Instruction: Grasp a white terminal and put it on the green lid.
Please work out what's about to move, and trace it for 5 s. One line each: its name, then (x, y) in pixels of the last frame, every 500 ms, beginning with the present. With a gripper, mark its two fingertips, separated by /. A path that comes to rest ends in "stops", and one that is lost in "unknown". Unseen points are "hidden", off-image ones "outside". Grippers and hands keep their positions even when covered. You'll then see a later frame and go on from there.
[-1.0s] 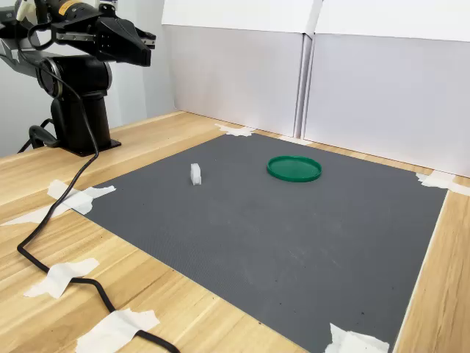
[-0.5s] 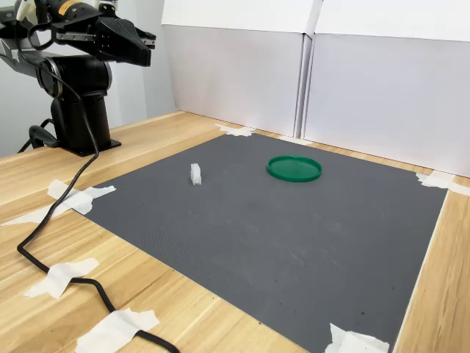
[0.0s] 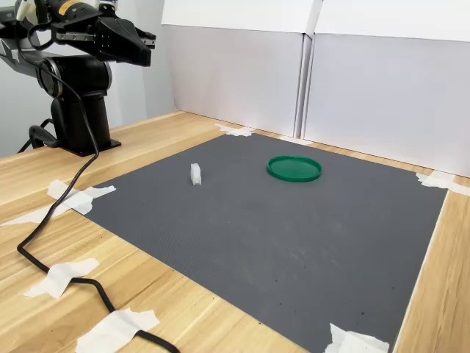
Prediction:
black robot gripper: (148, 60)/(150, 58) (148, 60)/(150, 58) (148, 53)/(150, 52) (148, 67)/(151, 66) (157, 88)/(159, 87) (168, 104)/(178, 97) (175, 125)/(193, 112) (182, 149)/(203, 134) (186, 167)/(209, 150) (187, 173)/(209, 158) (196, 175)/(214, 162)

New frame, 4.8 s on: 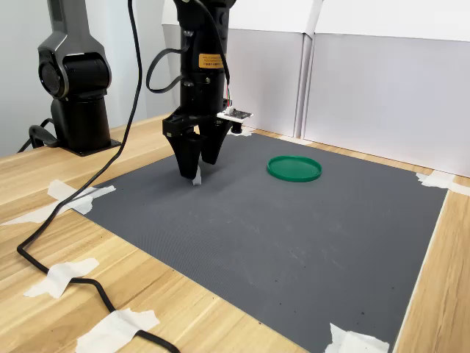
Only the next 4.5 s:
white plastic terminal: (195, 174) (211, 169) (226, 163) (280, 152) (296, 158) stops
black robot gripper: (188, 177)/(209, 163) (208, 172)/(221, 162) (227, 166)/(232, 161) (285, 155)/(286, 151) (301, 162)/(301, 158) (303, 165)/(302, 157) (316, 146)/(314, 139) (276, 88)/(278, 86) (204, 73)/(206, 71) (172, 60)/(173, 58)

